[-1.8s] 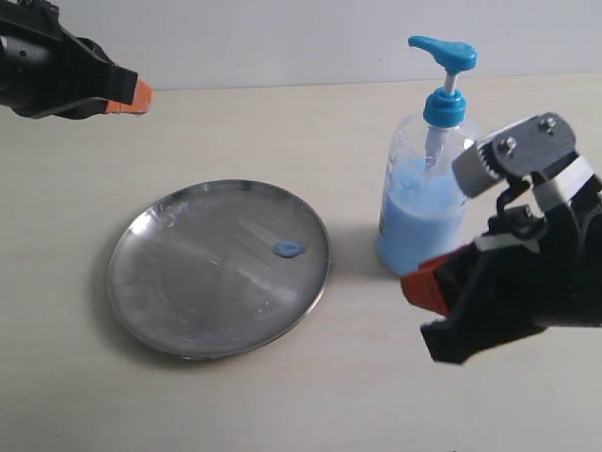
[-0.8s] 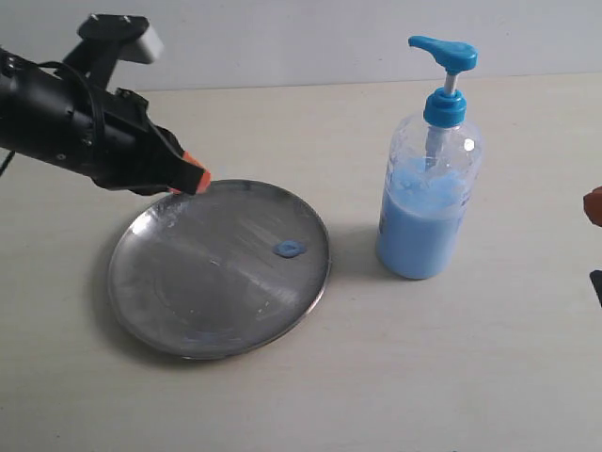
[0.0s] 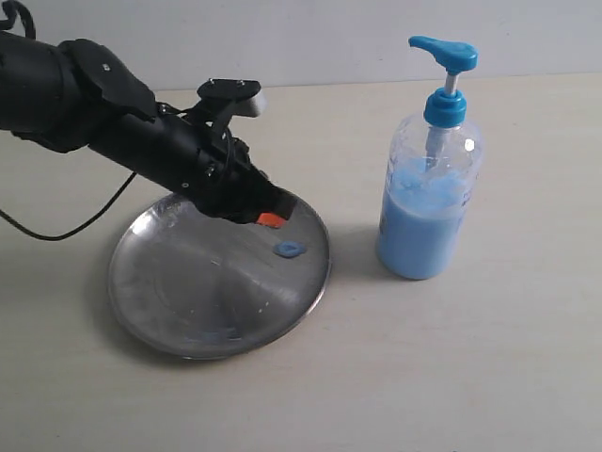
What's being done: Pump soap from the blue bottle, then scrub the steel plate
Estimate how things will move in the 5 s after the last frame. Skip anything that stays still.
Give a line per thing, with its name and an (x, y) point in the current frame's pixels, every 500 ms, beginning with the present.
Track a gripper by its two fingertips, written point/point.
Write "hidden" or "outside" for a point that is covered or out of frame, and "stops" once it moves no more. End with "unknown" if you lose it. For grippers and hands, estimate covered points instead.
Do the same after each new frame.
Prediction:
robot's left gripper: (289, 219)/(289, 219) (310, 250)/(311, 250) (303, 248)/(303, 248) (298, 240)/(299, 240) (294, 256)/(295, 257) (297, 239)/(297, 240) (287, 249)/(288, 249) (292, 263)/(293, 263) (313, 245)/(313, 245) (300, 242)/(300, 242) (297, 259)/(298, 260)

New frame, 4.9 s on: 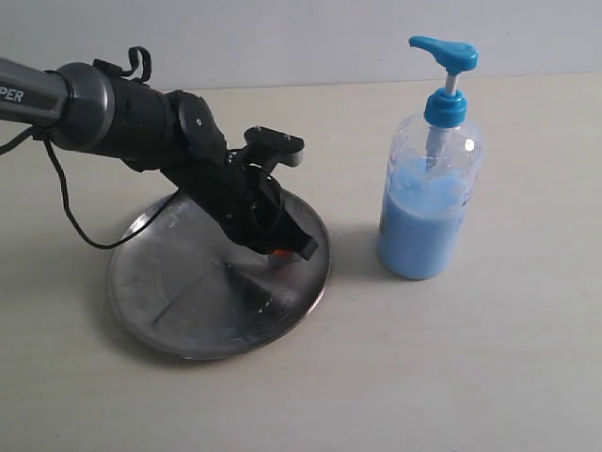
robot's left gripper: (296, 259)/(297, 259) (304, 242)/(305, 242) (289, 239)/(290, 239) (305, 259)/(306, 259) (302, 240)/(303, 241) (295, 266)/(296, 266) (303, 264)/(303, 264) (296, 235)/(297, 236) (284, 250)/(285, 250) (287, 269)/(287, 269) (300, 261)/(300, 261)

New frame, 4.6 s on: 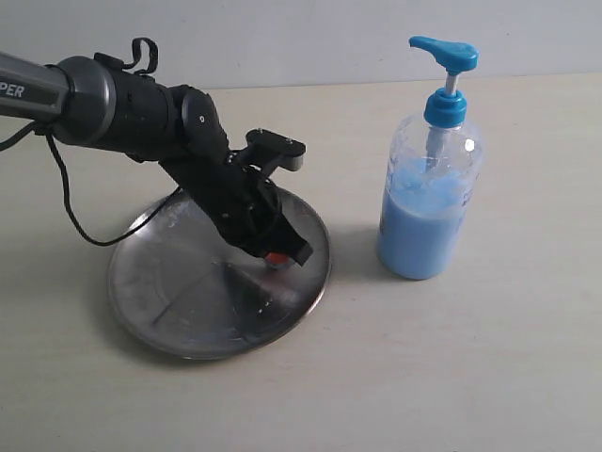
robot's left gripper: (290, 270)/(290, 270) (300, 255)/(301, 255) (294, 244)/(295, 244) (275, 256)/(276, 257) (275, 272)/(275, 272) (304, 273)/(305, 273) (289, 245)/(289, 245) (283, 272)/(284, 272) (307, 264)/(308, 264) (297, 240)/(298, 240) (274, 255)/(275, 256)

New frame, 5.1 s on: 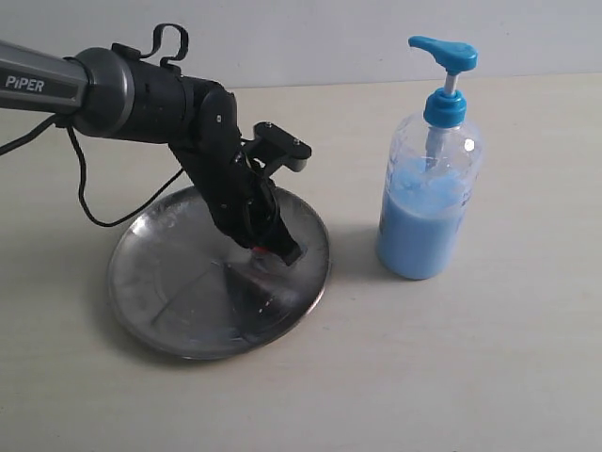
robot's left gripper: (270, 261)/(271, 261) (281, 279)/(282, 279) (302, 255)/(303, 255) (280, 263)/(280, 264) (297, 269)/(298, 269) (288, 266)/(289, 266) (303, 278)/(304, 278) (307, 247)/(308, 247) (280, 244)/(280, 245) (270, 277)/(271, 277) (308, 272)/(309, 272)

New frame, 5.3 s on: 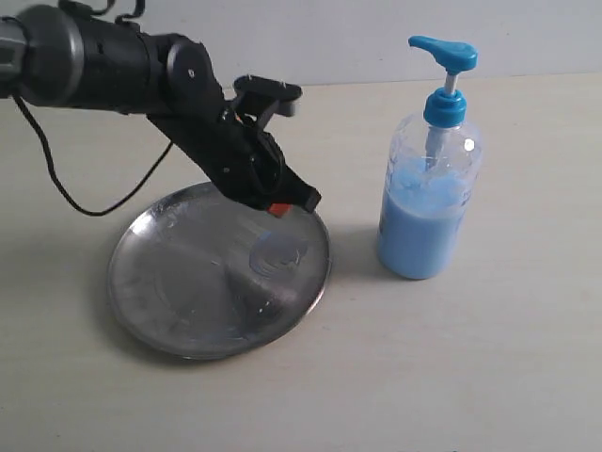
robot's left gripper: (291, 209)/(292, 209) (270, 163)/(270, 163) (224, 165)/(225, 165) (165, 141)/(166, 142) (6, 55)/(7, 55) outside outside outside outside outside outside

